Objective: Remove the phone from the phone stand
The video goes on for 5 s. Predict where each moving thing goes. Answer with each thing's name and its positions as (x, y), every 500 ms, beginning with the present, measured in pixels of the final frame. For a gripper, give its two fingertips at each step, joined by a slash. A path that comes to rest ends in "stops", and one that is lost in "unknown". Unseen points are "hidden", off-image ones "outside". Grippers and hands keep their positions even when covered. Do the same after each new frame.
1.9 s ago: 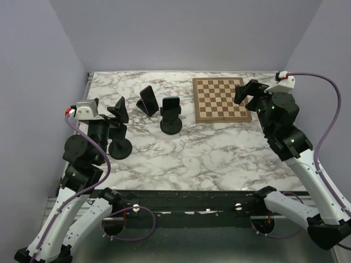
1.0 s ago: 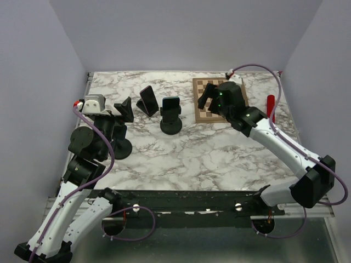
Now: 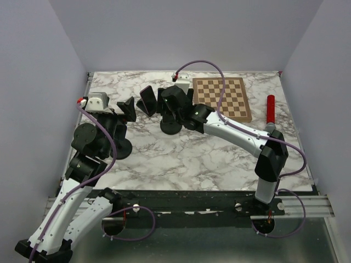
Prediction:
robot's left gripper: (110, 96)/(133, 97) (112, 96)/(135, 97) (119, 95)/(141, 97) (126, 101)/(145, 101) (150, 111)/(163, 113) (158, 110)/(167, 112) (161, 108)/(167, 110) (165, 109)/(165, 109) (164, 110)/(171, 114) (161, 110)/(168, 112) (163, 110)/(167, 111)

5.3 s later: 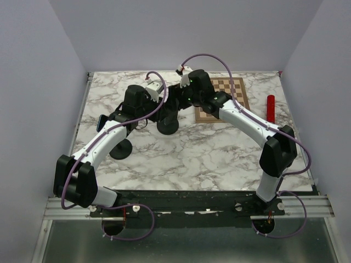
robot's left gripper: (165, 112)/(169, 113) (169, 115)/(172, 117) (164, 112)/(167, 114) (162, 110)/(165, 111) (151, 110)/(163, 114) (135, 103)/(149, 107) (136, 103)/(150, 107) (138, 103)/(152, 107) (141, 105)/(155, 108) (154, 106)/(164, 109) (161, 110)/(165, 111)
robot's right gripper: (165, 106)/(177, 101) (169, 110)/(177, 102) (171, 110)/(177, 102) (164, 110)/(175, 107) (166, 103)/(181, 99) (161, 105)/(176, 99) (159, 102)/(173, 96) stops

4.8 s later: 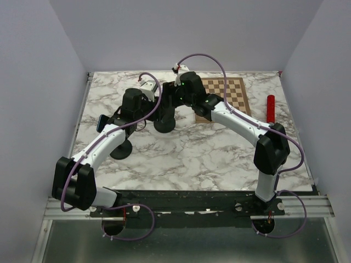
robot's left gripper: (158, 109)/(166, 111) (162, 110)/(166, 112) (166, 112)/(169, 114) (164, 112)/(167, 114) (162, 111)/(166, 113) (161, 110)/(166, 112) (159, 108)/(167, 111) (161, 108)/(166, 110) (162, 109)/(166, 110) stops

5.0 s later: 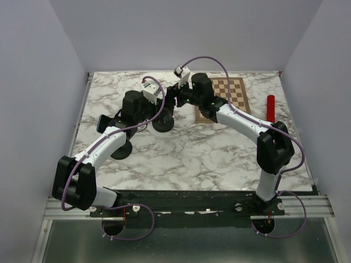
blue-edged black phone: (168, 108) (171, 110) (169, 109) (170, 112) (181, 112) (216, 134) (228, 149) (237, 143) (229, 139) stops
robot's left gripper: (163, 109)/(167, 111) (165, 111)/(169, 113) (164, 110)/(167, 112) (165, 115)/(166, 115) (165, 118)/(165, 118) (150, 104)/(162, 111) (140, 101)/(157, 110) (142, 102)/(159, 110) (142, 102)/(159, 110) (141, 101)/(158, 109) (138, 101)/(155, 109)
robot's right gripper: (162, 100)/(172, 93) (165, 104)/(172, 96) (161, 104)/(167, 96) (159, 108)/(163, 100) (173, 101)/(183, 98) (208, 125)/(223, 124) (220, 139)/(235, 139) (238, 130)/(250, 139) (236, 133)/(238, 147) (238, 133)/(239, 146) (239, 131)/(239, 145)

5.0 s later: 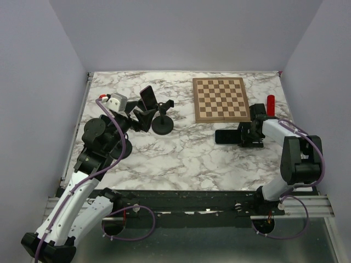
robot's left gripper: (137, 101)/(155, 109) (137, 101)/(154, 108) (138, 101)/(155, 108) (136, 101)/(154, 108) (132, 102)/(150, 109) (125, 100)/(144, 106) stops
robot's right gripper: (239, 131)/(239, 145) (239, 128)/(239, 145) (241, 130)/(244, 147) (236, 120)/(250, 130) (192, 93)/(207, 91) (153, 82)/(167, 76) (142, 96)/(156, 89) (138, 99)/(151, 90) (138, 98)/(152, 90) (137, 100)/(150, 90) (138, 98)/(148, 90)

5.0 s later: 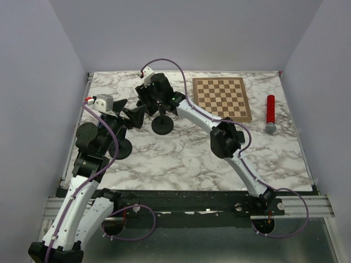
purple-edged black phone: (149, 100) (150, 98) (154, 86) (192, 74) (236, 122) (232, 145) (234, 156) (231, 157) (230, 157) (232, 158) (231, 152)
robot's left gripper: (127, 99)/(145, 104) (127, 99)/(145, 104) (127, 99)/(145, 104) (128, 99)/(146, 104) (134, 100)/(151, 106) (136, 100)/(152, 106) stops
robot's right gripper: (138, 98)/(148, 90) (140, 95)/(151, 87) (145, 68)/(160, 65) (207, 65)/(223, 70) (240, 110)/(252, 121) (240, 137)/(247, 150) (244, 145)/(248, 160) (240, 148)/(242, 163) (240, 151)/(242, 165) (241, 149)/(243, 163) (241, 145)/(243, 159)

